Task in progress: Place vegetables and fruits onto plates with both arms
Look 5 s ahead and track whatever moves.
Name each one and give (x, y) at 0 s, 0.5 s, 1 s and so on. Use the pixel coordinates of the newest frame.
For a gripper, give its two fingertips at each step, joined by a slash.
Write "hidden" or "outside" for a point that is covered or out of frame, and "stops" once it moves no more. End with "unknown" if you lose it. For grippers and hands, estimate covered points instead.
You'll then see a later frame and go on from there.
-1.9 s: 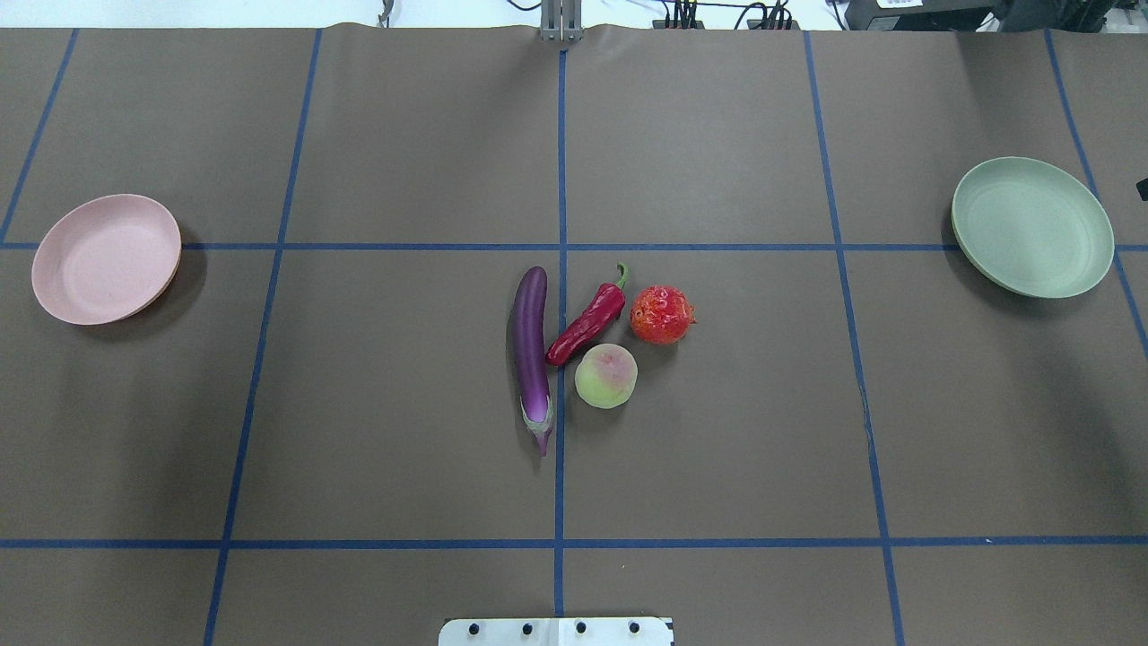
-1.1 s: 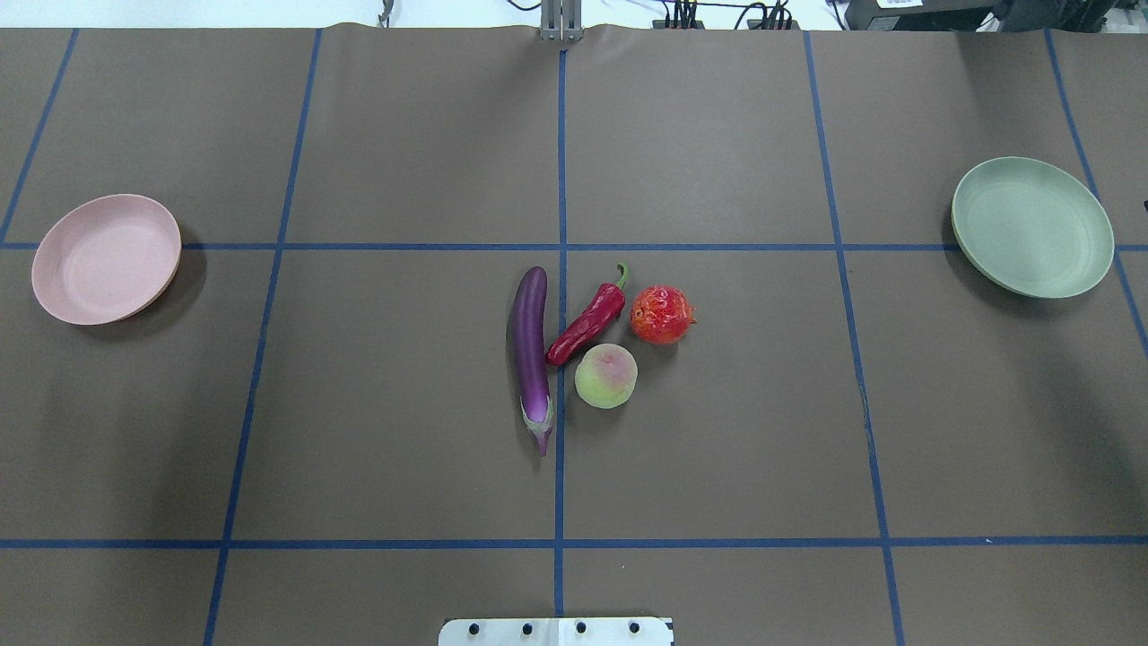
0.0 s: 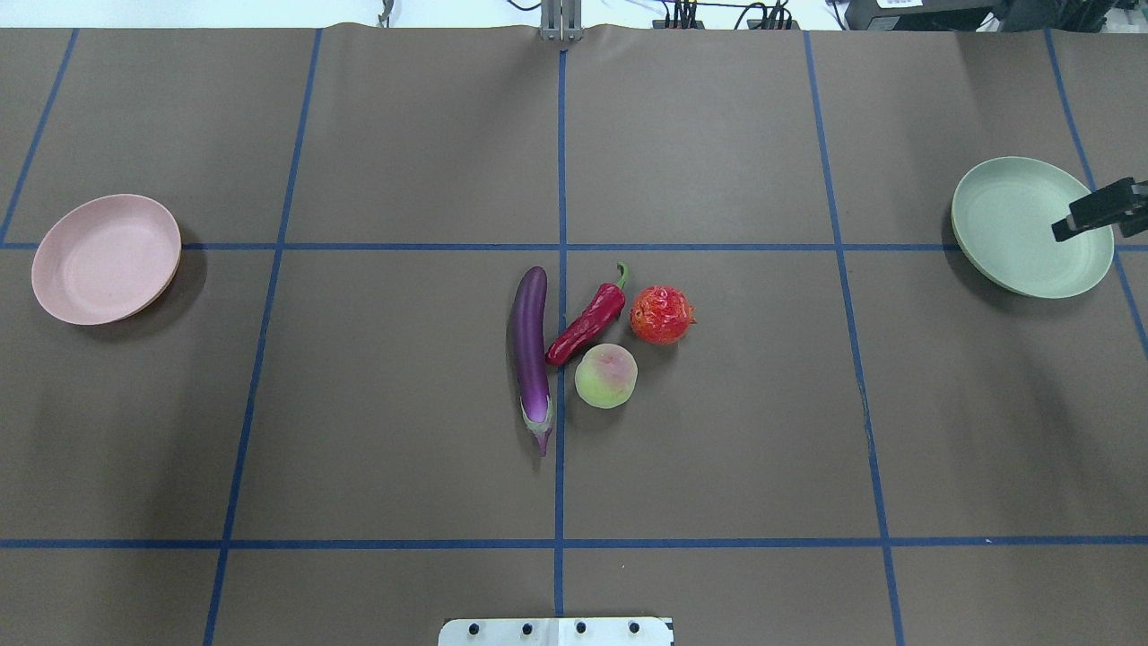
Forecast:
red pomegranate: (662, 314) (662, 314) (662, 314) (662, 314) (661, 314) (662, 311) (693, 272) (723, 233) (837, 186) (984, 168) (1043, 202)
robot's left gripper: outside outside outside outside outside outside outside outside outside/(63, 240) (201, 260)/(267, 244) (355, 280)/(421, 270)
robot's right gripper: (1052, 233)/(1114, 229) (850, 200)/(913, 220) (684, 239)/(747, 270) (640, 282)/(701, 313) (635, 292)/(695, 321) (631, 295)/(688, 324) (634, 298)/(684, 324) (665, 242)/(713, 269) (812, 160)/(863, 181) (964, 155)/(1018, 163) (1034, 191)/(1091, 193)

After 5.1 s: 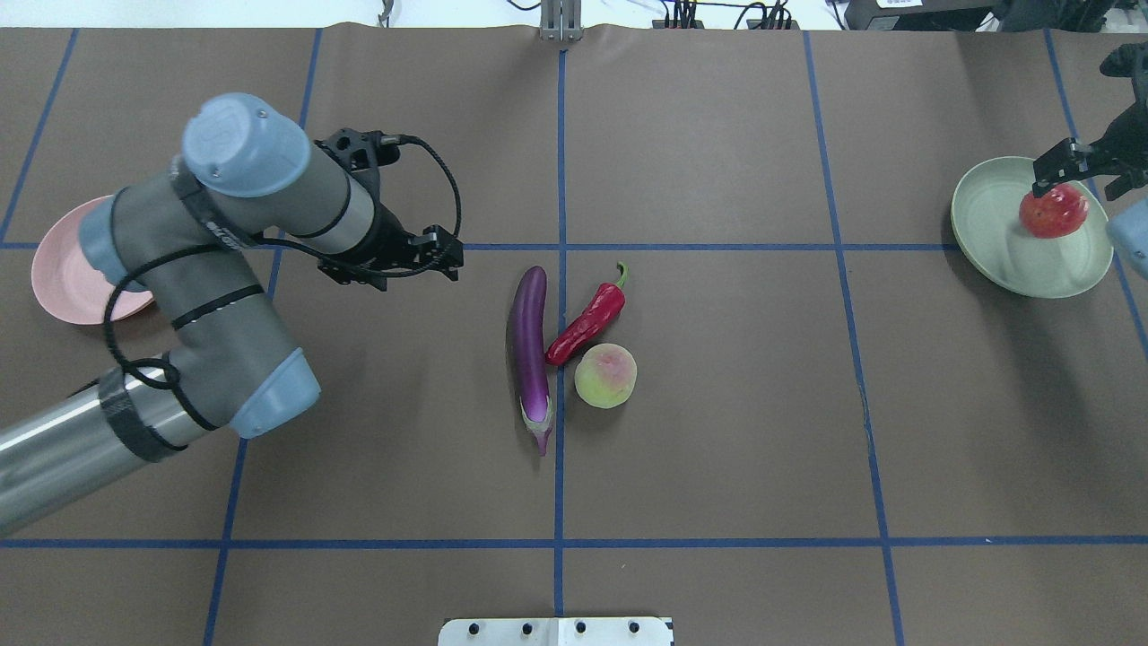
red pomegranate: (1053, 210) (1087, 241) (1082, 236) (1084, 231) (1086, 231) hidden (1089, 231) stops
purple eggplant: (533, 355) (533, 355) (533, 355) (534, 354) (539, 349) (427, 250) (230, 206) (88, 212) (90, 221) (98, 228) (100, 230)
robot's left gripper: (382, 284)/(447, 275) (459, 316)/(521, 318) (485, 346)/(546, 354) (498, 364)/(556, 370) (518, 381)/(553, 384) (422, 282)/(448, 278) (191, 229)/(217, 228) (75, 235)/(100, 236) (64, 241)/(88, 243) (42, 250)/(87, 252) (33, 248)/(93, 252)
robot's right gripper: (1038, 194)/(1099, 196) (1030, 184)/(1097, 185) (1015, 182)/(1080, 186) (1010, 185)/(1075, 188) (988, 185)/(1052, 192) (843, 197)/(906, 219) (693, 254)/(755, 285) (616, 312)/(677, 346) (602, 324)/(662, 359) (585, 349)/(645, 382) (581, 362)/(642, 394)

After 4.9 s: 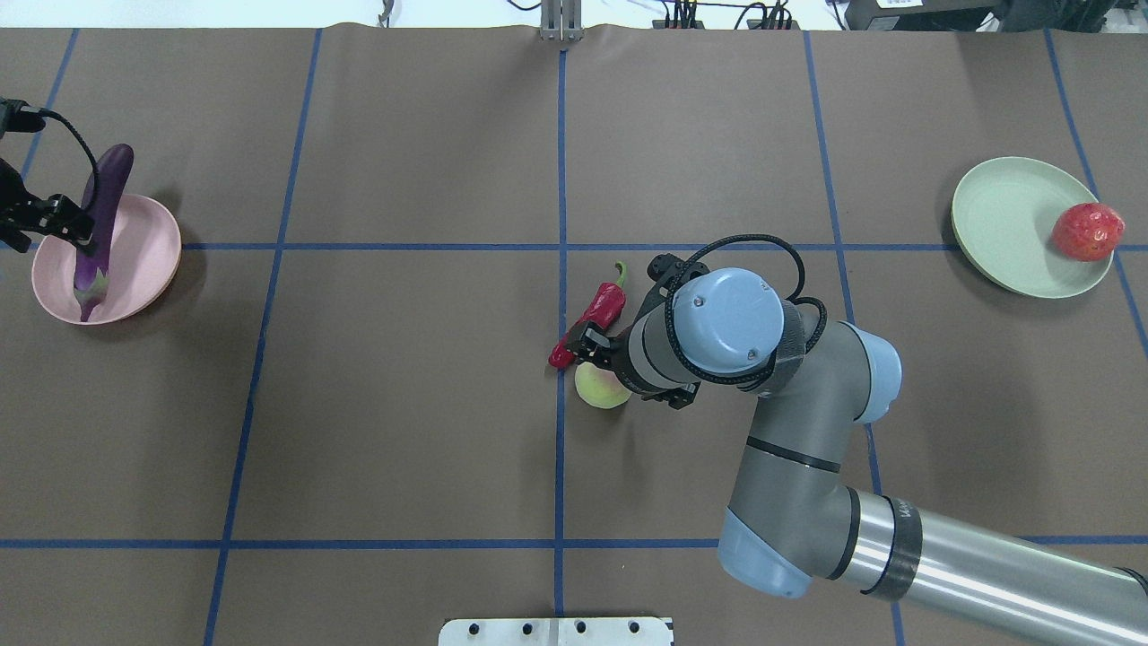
green-pink peach: (606, 375) (606, 375) (606, 375) (626, 333) (718, 247) (864, 169) (981, 161) (1043, 182) (1045, 225) (1045, 251) (1044, 257)
red chili pepper: (592, 321) (592, 321) (592, 321) (592, 321) (592, 321) (592, 321) (592, 321) (594, 319) (525, 269) (391, 247) (221, 255)
robot's left gripper: (35, 249)/(91, 253) (37, 239)/(100, 244) (77, 234)/(140, 237) (249, 252)/(311, 248) (420, 276)/(482, 272) (513, 306)/(574, 309) (557, 318)/(616, 325) (581, 320)/(616, 325) (569, 261)/(590, 262) (361, 250)/(383, 249) (217, 257)/(240, 255)
robot's right gripper: (582, 360)/(642, 392) (578, 362)/(638, 394) (578, 364)/(635, 394) (579, 357)/(626, 385) (686, 228)/(735, 260) (850, 131)/(903, 158) (973, 138)/(1029, 156) (1016, 175)/(1074, 187) (1037, 211)/(1097, 219) (1021, 206)/(1090, 215) (1001, 191)/(1068, 199)

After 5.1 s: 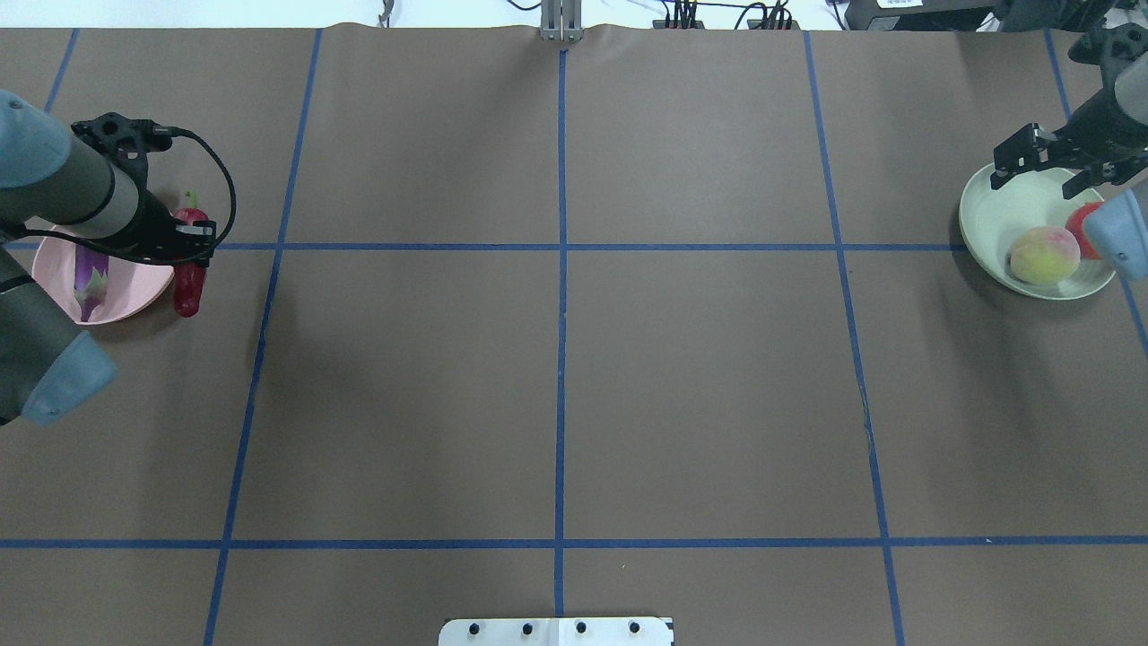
red chili pepper: (188, 258) (117, 257) (142, 257) stops
robot's left gripper: (192, 260)/(215, 259) (114, 260)/(138, 261) (80, 248)/(137, 251) (14, 240)/(86, 246) outside outside outside outside outside outside outside
robot's right gripper: (997, 188)/(1064, 196) (989, 185)/(1056, 192) (992, 186)/(1059, 193) (1050, 181)/(1120, 189) outside outside outside outside outside stops

